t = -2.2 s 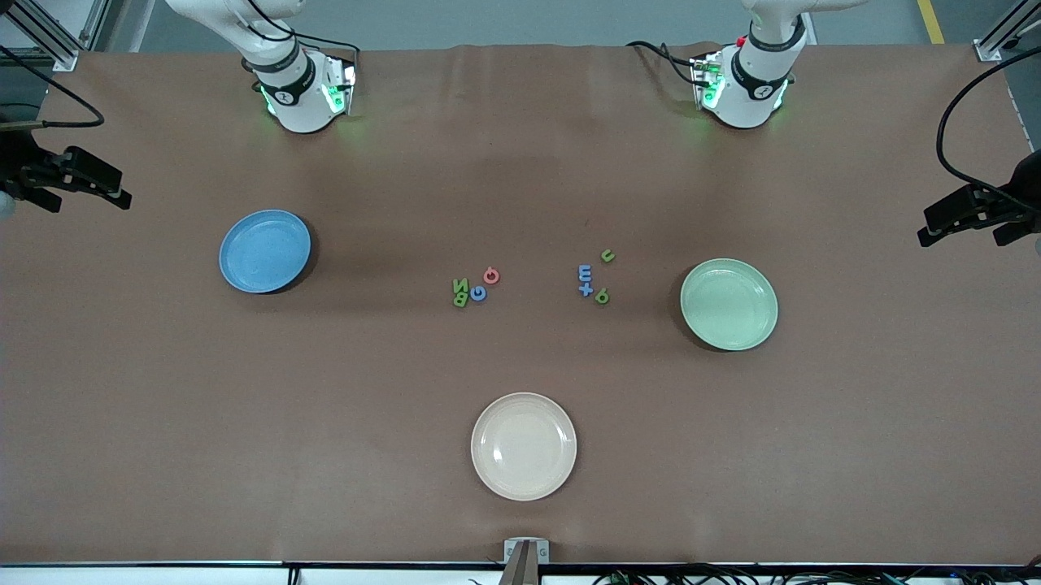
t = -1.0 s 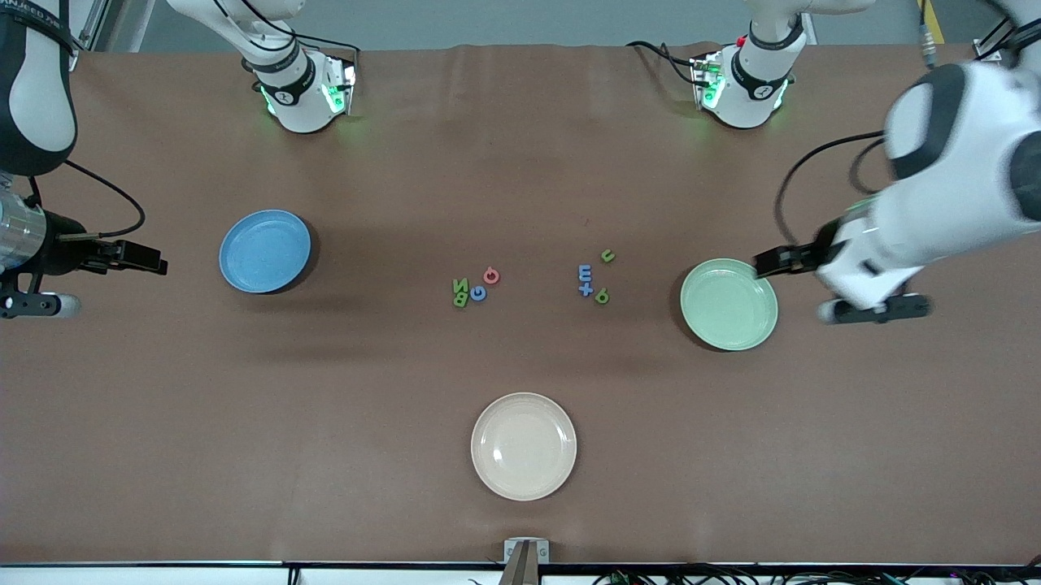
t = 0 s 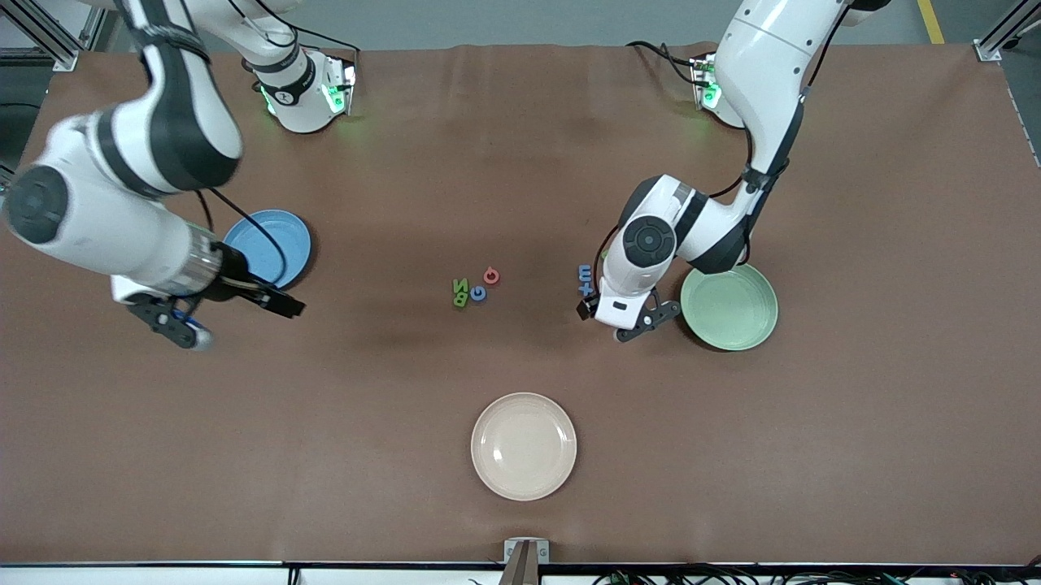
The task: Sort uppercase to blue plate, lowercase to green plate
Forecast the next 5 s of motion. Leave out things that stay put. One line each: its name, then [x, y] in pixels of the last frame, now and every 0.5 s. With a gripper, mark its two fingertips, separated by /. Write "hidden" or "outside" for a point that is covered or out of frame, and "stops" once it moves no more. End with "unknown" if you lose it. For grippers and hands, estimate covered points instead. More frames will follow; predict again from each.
robot's left gripper: [591, 313]/[628, 294] [588, 307]/[620, 287] [593, 302]/[616, 287] [593, 300]/[610, 289] [594, 299]/[606, 291] [635, 297]/[649, 291] [712, 277]/[728, 274] [712, 284]/[728, 283] [707, 283]/[726, 281] [686, 282]/[730, 279] [608, 282]/[649, 272]
robot's right gripper: [260, 285]/[300, 310] [369, 316]/[401, 335] [413, 315]/[440, 329] [440, 307]/[462, 317] [447, 302]/[468, 312] [448, 302]/[469, 312] [449, 301]/[470, 311] [453, 298]/[472, 307] [457, 299]/[468, 304] [406, 301]/[418, 305] [306, 285]/[319, 287]

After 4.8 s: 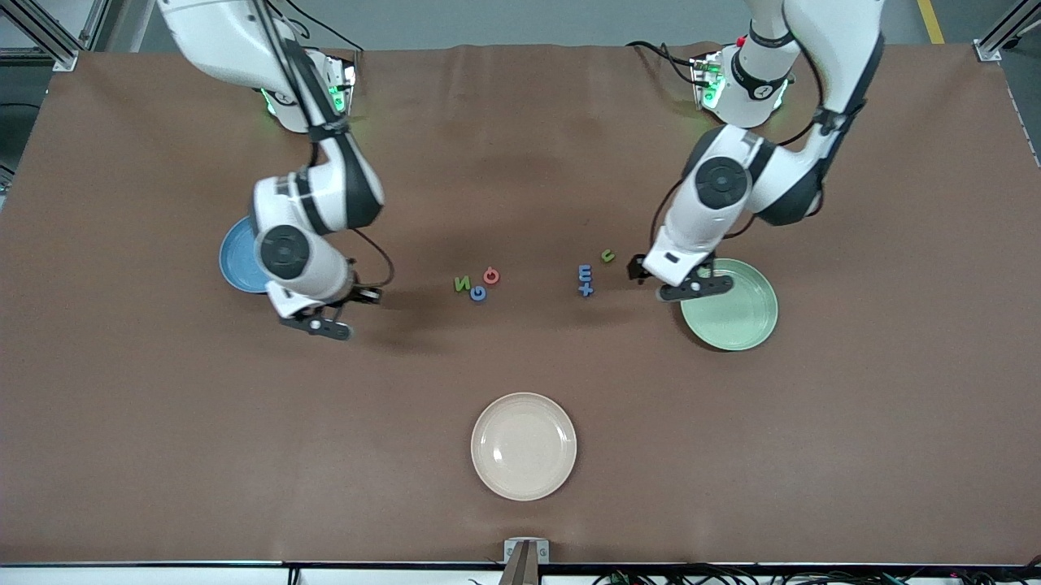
robot's left gripper: [640, 281]/[684, 274] [585, 291]/[624, 279] [570, 295]/[607, 284] [572, 292]/[597, 285] [579, 291]/[590, 287] [610, 296]/[622, 293] [687, 282]/[700, 280] [726, 282]/[738, 281] [730, 283]/[742, 283] [728, 283]/[747, 283] [659, 280]/[701, 276]
robot's right gripper: [349, 295]/[362, 298] [265, 270]/[278, 271] [247, 256]/[259, 256] [246, 252]/[258, 252] [228, 252]/[263, 254] [245, 260]/[284, 265] [297, 267]/[340, 269] [353, 270]/[396, 267] [405, 276]/[444, 273] [430, 281]/[467, 279] [442, 283]/[477, 283]

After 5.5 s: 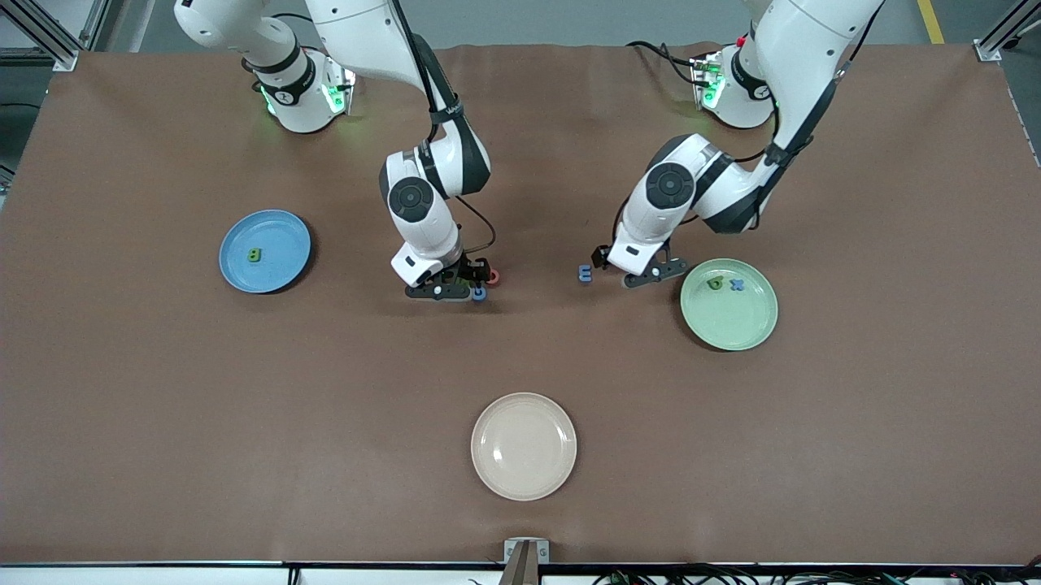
robot's left gripper: [604, 266]/[642, 254] [591, 260]/[628, 250] [596, 261]/[621, 254] [602, 261]/[616, 257] [635, 281]/[651, 277] [715, 294]/[732, 292] [747, 300]/[763, 300] [729, 305]/[758, 305] [667, 303]/[700, 299] [597, 285]/[628, 278] [575, 283]/[604, 275]
robot's right gripper: [444, 284]/[479, 284] [444, 283]/[478, 283] [442, 285]/[472, 284] [443, 286]/[470, 285] [443, 290]/[459, 290] [382, 299]/[399, 296] [290, 275]/[304, 271] [257, 248]/[272, 245] [240, 244]/[280, 240] [334, 244]/[377, 257] [404, 263]/[441, 282]

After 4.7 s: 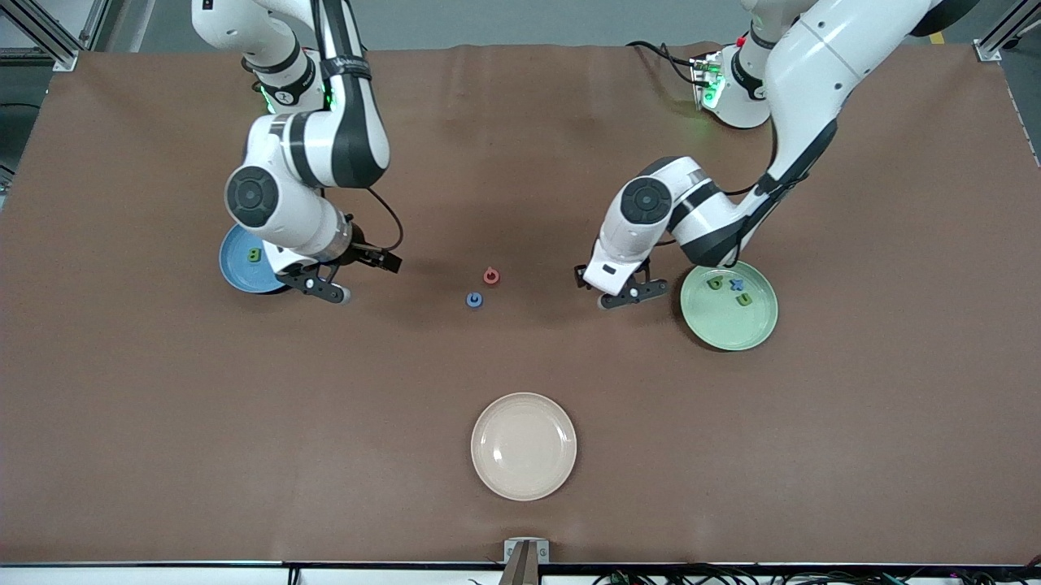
blue letter G: [473, 299] [473, 299] [473, 299] [473, 299] [473, 301] hidden hidden hidden hidden [290, 267] [290, 267]
robot's left gripper: [588, 286]/[618, 278] [574, 284]/[604, 275] [572, 279]/[598, 273] [576, 280]/[594, 276] [584, 284]/[596, 281] [642, 294]/[655, 292] [708, 301]/[721, 299] [721, 308]/[733, 306] [719, 310]/[734, 308] [711, 314]/[752, 308] [718, 320]/[761, 313]
robot's right gripper: [355, 252]/[396, 267] [421, 266]/[456, 285] [455, 274]/[489, 294] [459, 285]/[490, 302] [461, 291]/[486, 305] [469, 297]/[482, 304] [436, 290]/[450, 295] [319, 279]/[336, 279] [254, 254]/[275, 251] [258, 250]/[302, 248] [367, 238]/[407, 247]

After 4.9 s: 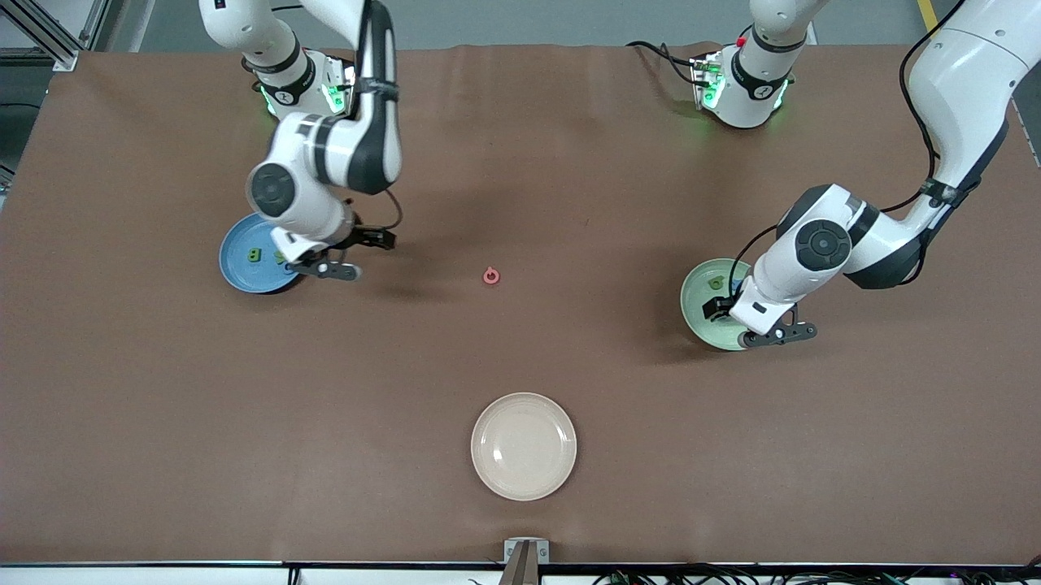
robot's left gripper: [714, 318]/[757, 311] [736, 316]/[780, 314] [801, 301]/[849, 303] [879, 264]/[940, 262] [930, 244]/[999, 241] [936, 233]/[1006, 231] [946, 225]/[1018, 223] [952, 223]/[1023, 221] [955, 221]/[1027, 219] [941, 220]/[1014, 219] [942, 220]/[1015, 219]
robot's right gripper: [344, 239]/[385, 245] [423, 240]/[459, 255] [461, 240]/[493, 257] [476, 251]/[508, 268] [483, 258]/[511, 272] [480, 263]/[507, 274] [470, 274]/[496, 286] [472, 275]/[498, 287] [480, 272]/[506, 283] [487, 275]/[503, 282] [475, 274]/[491, 281]

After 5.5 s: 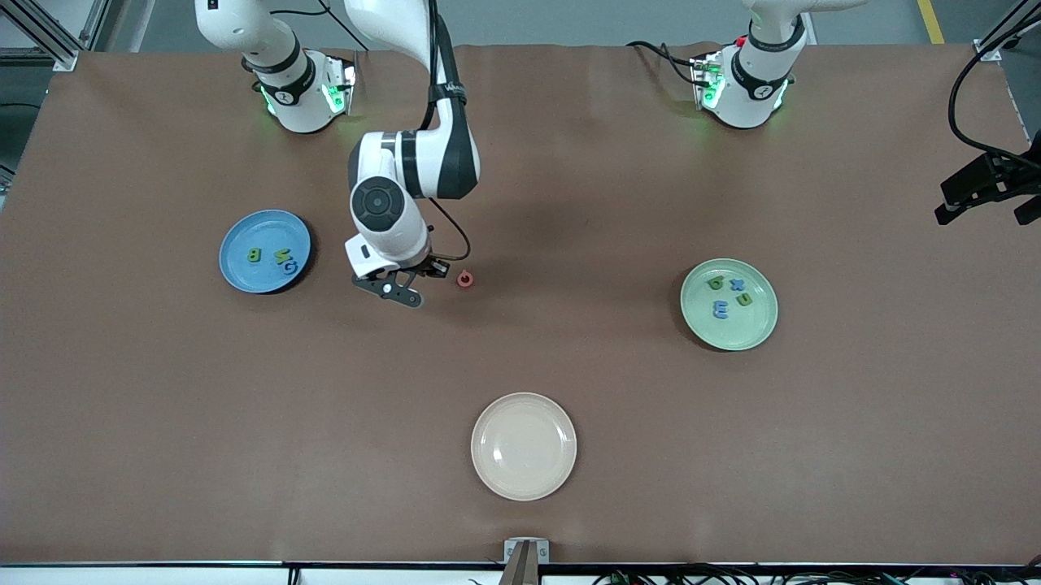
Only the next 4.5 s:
robot's right gripper: [423, 271]/[425, 271] [430, 268]/[444, 273] [442, 266]/[479, 281] [445, 272]/[481, 287] [449, 277]/[480, 289] [452, 280]/[473, 288] [454, 281]/[471, 288] [442, 280]/[459, 287] [432, 280]/[447, 286] [387, 276]/[404, 280]

